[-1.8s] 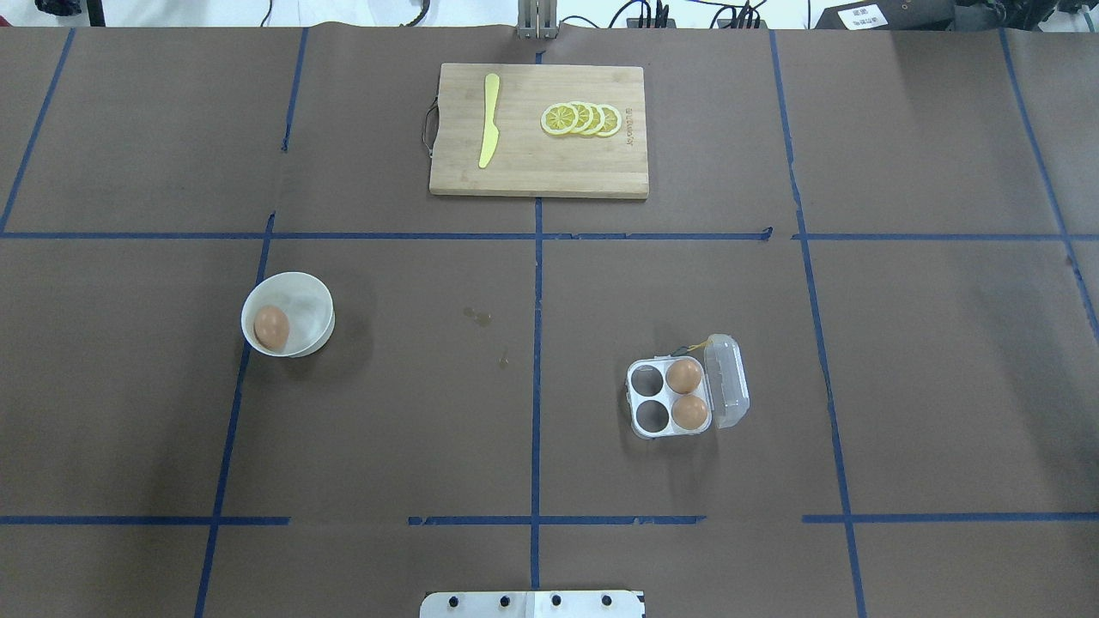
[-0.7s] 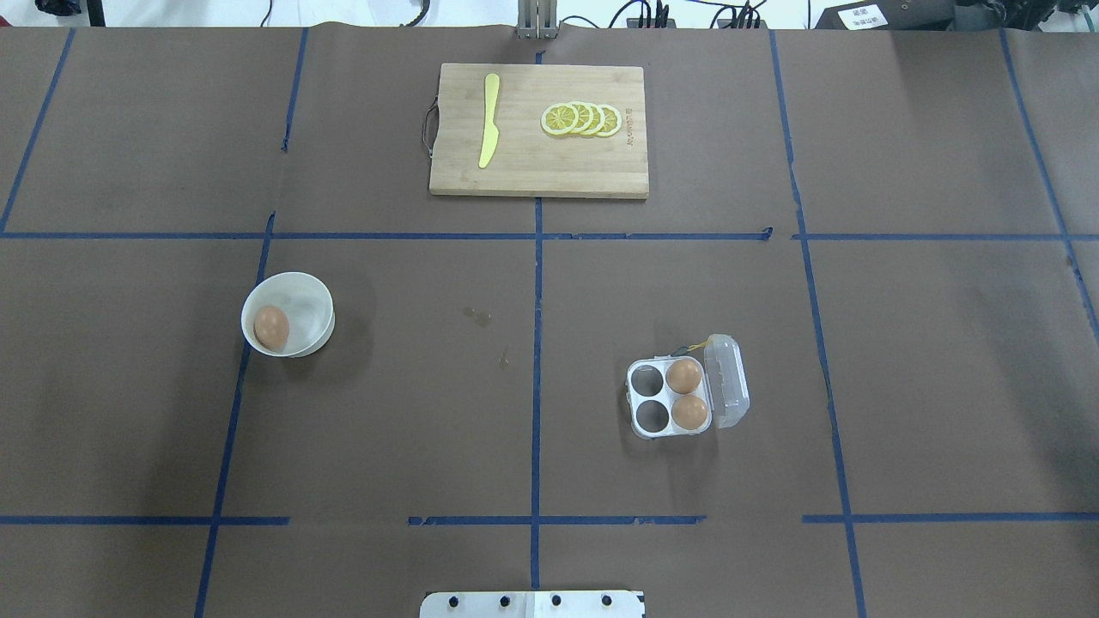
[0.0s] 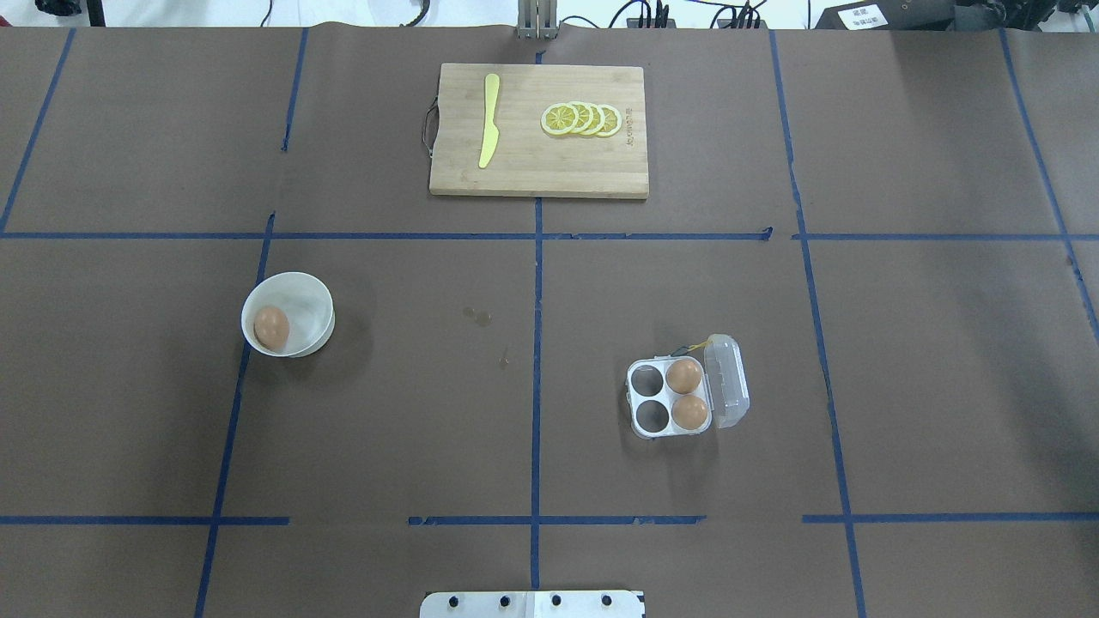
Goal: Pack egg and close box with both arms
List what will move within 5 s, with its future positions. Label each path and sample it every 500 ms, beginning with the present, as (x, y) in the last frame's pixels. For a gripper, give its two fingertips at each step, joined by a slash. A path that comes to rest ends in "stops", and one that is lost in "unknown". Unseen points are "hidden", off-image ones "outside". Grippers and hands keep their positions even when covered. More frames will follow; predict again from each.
robot's left gripper: outside outside (97, 177)/(126, 218) (192, 236)/(237, 256) (245, 282)/(299, 278) (252, 310)/(305, 304) (257, 321)/(310, 316) (267, 320)/(320, 315) stops

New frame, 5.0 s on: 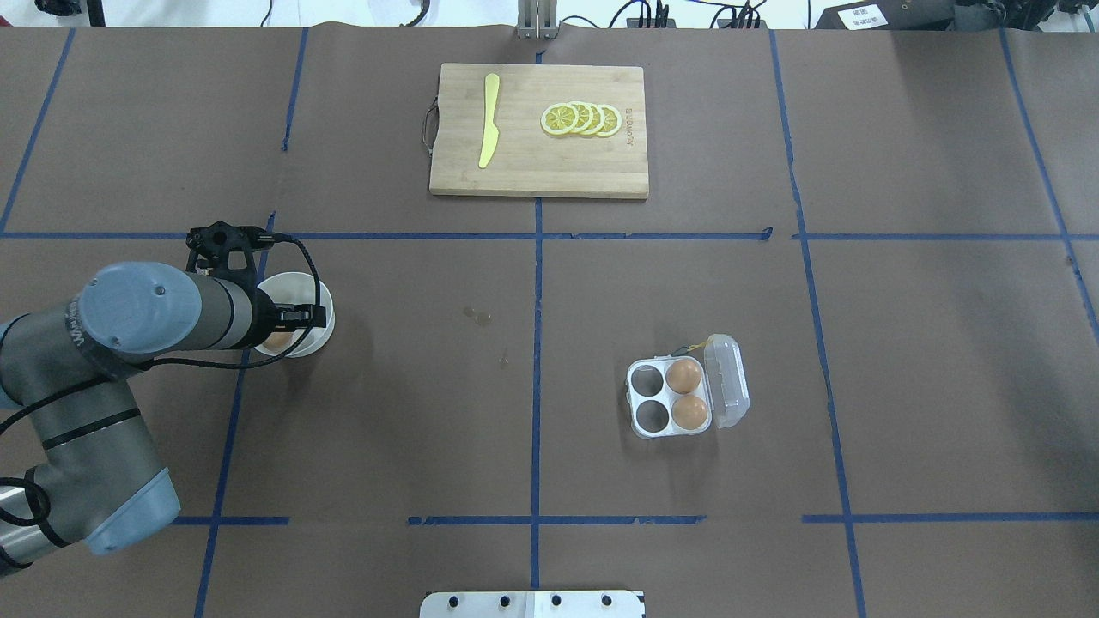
brown egg: (277, 328) (283, 329) (289, 330) (291, 330) (287, 311) (343, 257) (443, 261) (552, 277) (589, 304) (625, 357) (652, 376)
robot's left gripper: (266, 323)/(319, 321) (273, 321)/(324, 320) (285, 321)/(315, 320) (287, 319)/(316, 318) (286, 296)/(316, 301) (333, 246)/(361, 256) (426, 218)/(449, 237) (544, 252)/(566, 275) (608, 296)/(627, 326) (634, 333)/(652, 364) (660, 351)/(679, 381)

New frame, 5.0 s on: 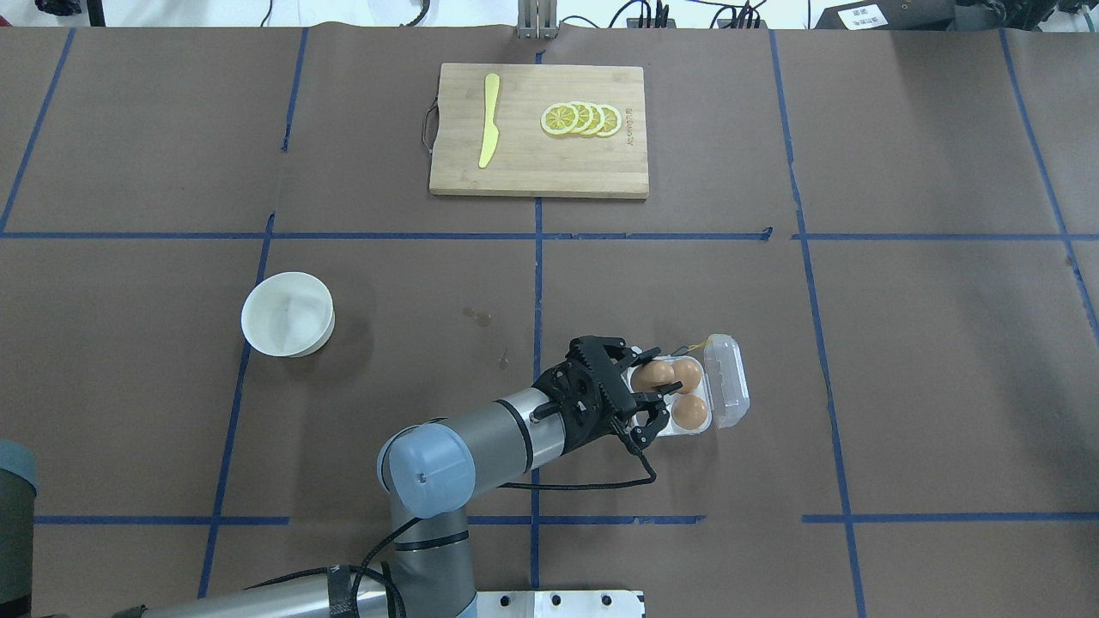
brown egg: (654, 378) (661, 394) (662, 400) (659, 405) (655, 411) stops
robot's left gripper: (662, 352)/(680, 382) (671, 372)/(689, 402) (672, 378)/(690, 407) (674, 381)/(693, 411) (668, 375)/(695, 419) (680, 364)/(709, 406) (644, 346)/(697, 394) (492, 261)/(545, 302) (267, 147)/(314, 194) outside/(59, 160) outside

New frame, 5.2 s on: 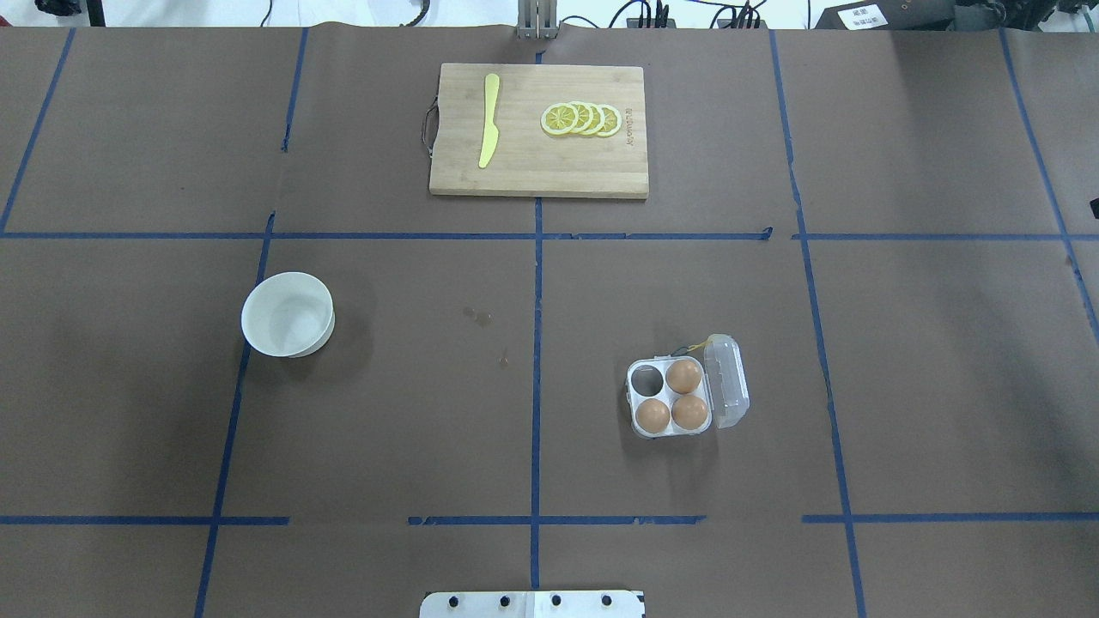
robot's right gripper: (1095, 209)/outside (943, 273)/(1013, 272) (830, 352)/(899, 353) (734, 364)/(802, 369) (700, 351)/(770, 360) (771, 307)/(844, 308) (973, 235)/(1046, 217) outside outside outside outside

